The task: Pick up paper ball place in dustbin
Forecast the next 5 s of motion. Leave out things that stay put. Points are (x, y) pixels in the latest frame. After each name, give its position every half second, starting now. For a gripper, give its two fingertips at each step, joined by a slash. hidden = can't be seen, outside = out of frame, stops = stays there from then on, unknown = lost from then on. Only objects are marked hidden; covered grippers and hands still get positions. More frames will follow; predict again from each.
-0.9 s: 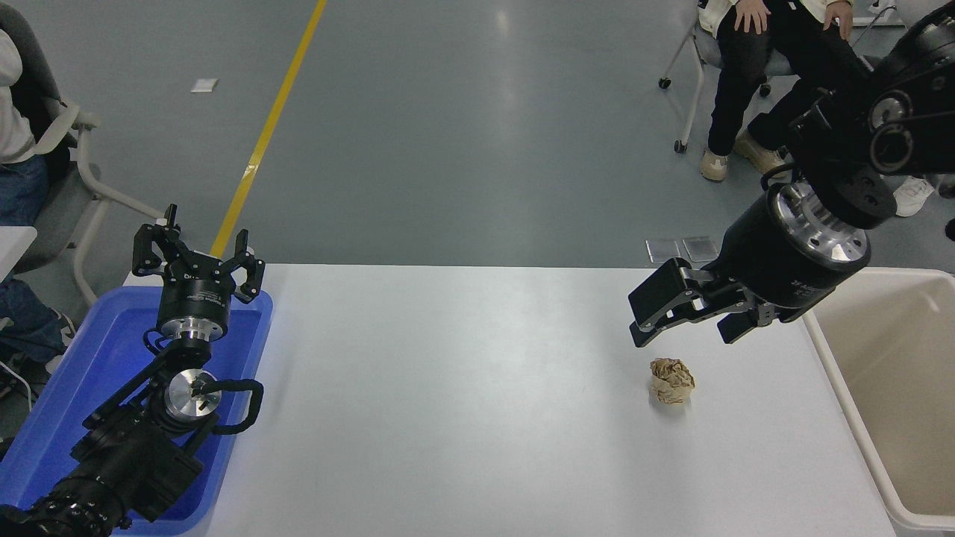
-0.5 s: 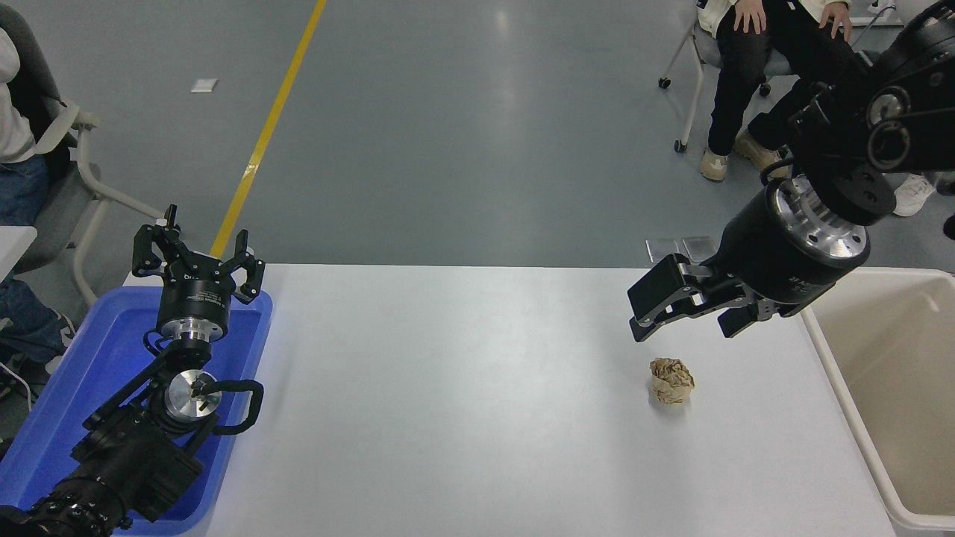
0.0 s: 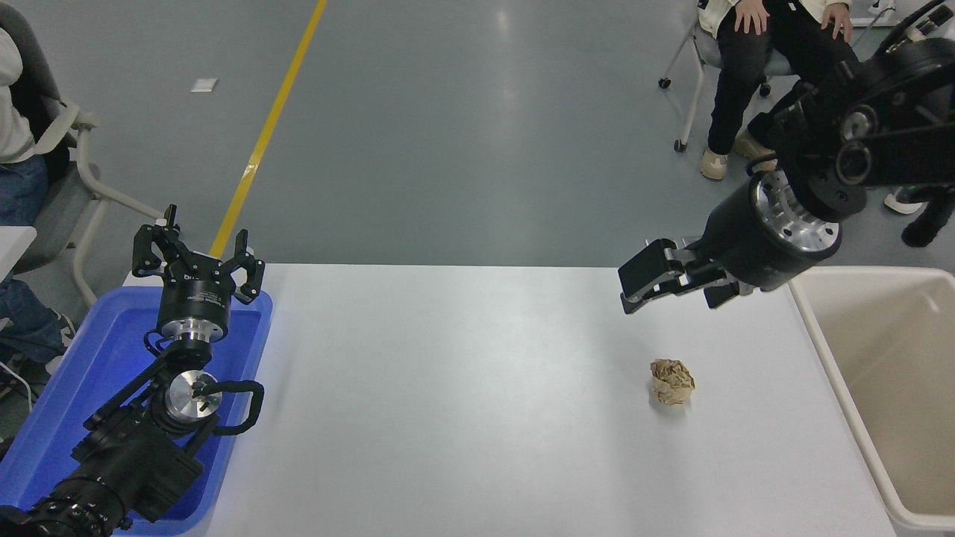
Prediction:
crumpled brown paper ball: (671, 380) (671, 380) (671, 380) (671, 380) (671, 380) (677, 376) (749, 303) (801, 262) hidden hidden hidden
right gripper: (625, 306)/(710, 303) (623, 287)/(639, 299) (629, 324)/(632, 337) (638, 359)/(644, 369) (648, 376)/(657, 382) (664, 369)/(668, 377) (735, 291)/(740, 308) (782, 240)/(790, 268) outside outside outside

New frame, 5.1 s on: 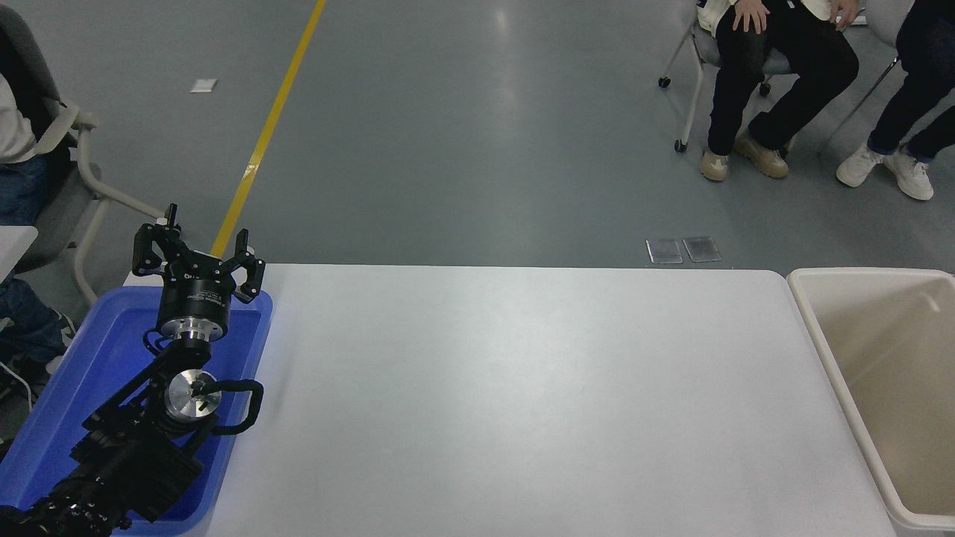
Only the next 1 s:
right gripper: outside (907, 357)/(924, 389) (890, 339)/(903, 358)

